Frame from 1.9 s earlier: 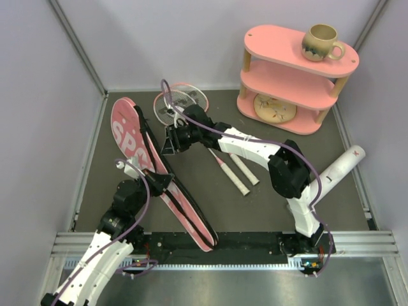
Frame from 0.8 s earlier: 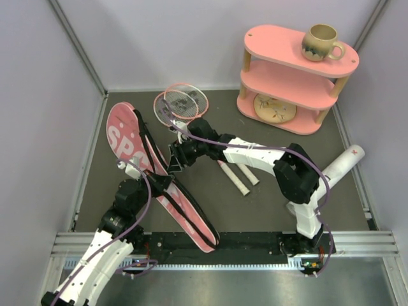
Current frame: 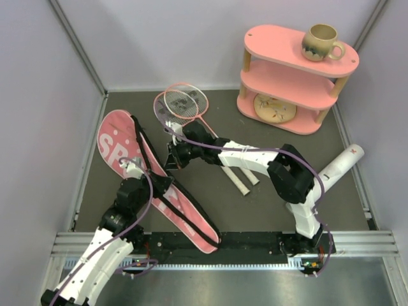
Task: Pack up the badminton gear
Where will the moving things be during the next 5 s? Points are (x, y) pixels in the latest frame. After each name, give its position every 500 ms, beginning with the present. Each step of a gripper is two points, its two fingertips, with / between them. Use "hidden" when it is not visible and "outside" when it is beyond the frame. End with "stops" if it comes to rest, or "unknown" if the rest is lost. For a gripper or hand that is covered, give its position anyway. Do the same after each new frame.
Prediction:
pink racket bag: (154, 177) (153, 179) (153, 179) (155, 180) (157, 181) (160, 182) (167, 181) (174, 179) (172, 178) (163, 180) (160, 179)
robot's left gripper: (171, 178)/(172, 178) (149, 172)/(158, 162) (149, 169)/(160, 159) (157, 168)/(163, 163) (157, 166)/(157, 166) (158, 167)/(158, 167) (157, 167)/(157, 167) (151, 174)/(157, 169) (153, 168)/(156, 166) (147, 162)/(147, 162) (147, 163)/(147, 163)
robot's right gripper: (164, 169)/(164, 169) (166, 168)/(166, 168) (166, 168)/(166, 168) (167, 168)/(167, 168) (168, 170)/(168, 170) (165, 179)/(173, 171) (170, 173)/(170, 173) (172, 171)/(172, 171) (169, 172)/(169, 172) (174, 154)/(186, 144) (207, 124)/(221, 118)

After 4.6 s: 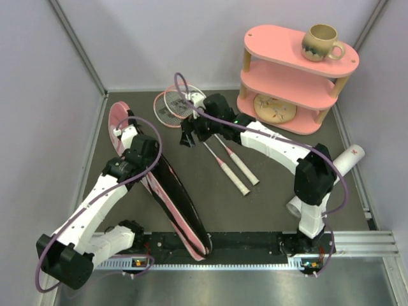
pink racket bag: (161, 180) (160, 179) (158, 177) (157, 176) (158, 176) (158, 177) (159, 173) (160, 164) (159, 161) (159, 159) (164, 163)
pink badminton racket: (211, 131) (209, 132) (208, 134) (207, 135) (207, 135) (207, 135) (206, 137) (204, 145) (201, 165) (198, 179) (186, 174)
robot's left gripper: (147, 162)/(147, 162) (149, 162)/(149, 162) (149, 159)/(149, 159) (148, 157)/(148, 157) (149, 157)/(149, 157) (149, 157)/(149, 157) (150, 154)/(150, 154) (150, 146)/(150, 146) (149, 144)/(149, 144) (148, 144)/(148, 144) (154, 150)/(154, 150)
robot's right gripper: (181, 142)/(194, 133) (210, 133)/(222, 127) (213, 131)/(218, 128) (209, 134)/(216, 129) (205, 131)/(211, 128) (203, 135)/(206, 133) (203, 132)/(203, 132) (200, 137)/(200, 137) (194, 177)/(194, 177) (200, 188)/(200, 188) (180, 173)/(180, 173)

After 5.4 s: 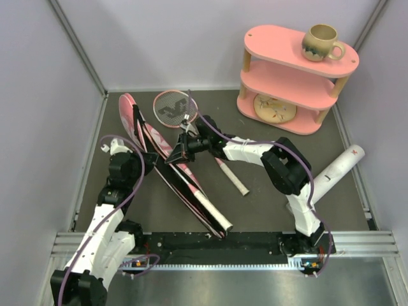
pink racket bag: (170, 167) (175, 168) (174, 169) (172, 172) (171, 172) (170, 171) (167, 168) (159, 173) (156, 174) (156, 173) (158, 170)
pink badminton racket: (175, 166) (177, 168) (175, 169) (173, 171) (172, 171) (171, 171) (164, 167) (158, 171) (156, 172) (156, 171) (157, 168)
robot's left gripper: (157, 155)/(157, 155) (159, 158)/(159, 158) (159, 162)/(159, 162) (158, 161)/(158, 161) (158, 160)/(158, 160) (156, 160)/(156, 160) (146, 160)/(146, 160) (143, 161)/(143, 161) (142, 156)/(142, 156) stops
robot's right gripper: (166, 162)/(166, 162) (167, 161)/(167, 161) (170, 167)/(177, 161) (188, 169)/(199, 157) (187, 182)/(198, 169) (181, 191)/(192, 177) (186, 175)/(187, 174) (192, 144)/(207, 135) (194, 141)/(205, 135) (196, 141)/(201, 137) (199, 139)/(199, 139)

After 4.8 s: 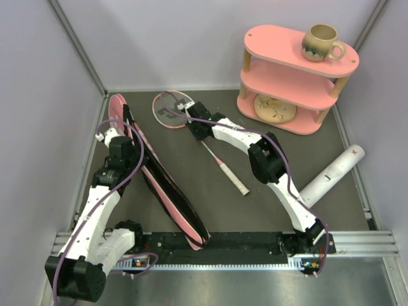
pink racket bag: (156, 173) (161, 165) (165, 161) (166, 160) (166, 160) (167, 162) (167, 165) (173, 170) (175, 170) (179, 168) (182, 167)
pink badminton racket: (156, 171) (160, 163) (165, 159) (166, 159) (166, 158) (165, 161) (163, 165) (170, 169) (171, 171) (175, 168) (178, 167)
pink badminton racket: (201, 141) (203, 146) (204, 164) (208, 188) (208, 196) (199, 191) (190, 183) (183, 171) (185, 166) stops
robot's left gripper: (143, 156)/(143, 156) (148, 153)/(148, 153) (151, 141)/(151, 141) (154, 144)/(154, 144) (153, 143)/(153, 143) (149, 145)/(149, 145) (152, 152)/(152, 152) (161, 154)/(161, 154) (163, 155)/(163, 155) (169, 153)/(169, 153) (170, 151)/(170, 151)
robot's right gripper: (198, 137)/(198, 137) (205, 133)/(205, 133) (201, 162)/(201, 162) (202, 184)/(202, 184) (200, 190)/(200, 190) (187, 187)/(187, 187) (182, 176)/(182, 176) (173, 159)/(173, 159) (174, 156)/(174, 156) (184, 153)/(184, 153) (180, 154)/(180, 154)

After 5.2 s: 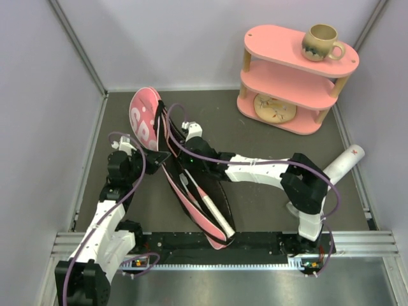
pink racket bag: (182, 168) (181, 163) (183, 170) (186, 180) (187, 178) (188, 175) (190, 173) (191, 174) stops
pink badminton racket: (178, 168) (176, 163) (178, 168) (181, 178) (183, 176) (184, 173) (186, 172) (187, 173) stops
pink badminton racket: (186, 169) (185, 163) (183, 169) (182, 177) (184, 175) (186, 173) (189, 172) (189, 173) stops
robot's left gripper: (170, 153)/(170, 153) (169, 151)/(169, 151) (171, 161)/(171, 161) (171, 162)/(171, 162) (169, 164)/(169, 164) (145, 140)/(160, 129) (140, 115)/(153, 105) (148, 105)/(156, 97) (152, 102)/(152, 102) (152, 105)/(152, 105) (151, 106)/(151, 106)
robot's right gripper: (179, 157)/(179, 157) (179, 151)/(179, 151) (170, 146)/(170, 146) (190, 155)/(203, 146) (187, 159)/(187, 159) (182, 152)/(182, 152) (181, 150)/(181, 150) (181, 151)/(181, 151) (179, 153)/(181, 151) (162, 127)/(174, 124) (158, 116)/(163, 119)

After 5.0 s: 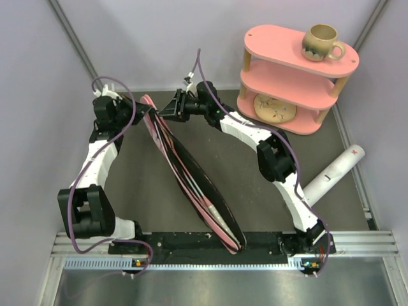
robot's right gripper: (158, 115)/(162, 118) (160, 116)/(164, 120) (160, 113)/(162, 117) (157, 106)/(158, 109) (159, 111)/(162, 115) (157, 108)/(159, 111) (159, 112)/(160, 115) (158, 111)/(159, 113) (159, 116)/(159, 118) stops

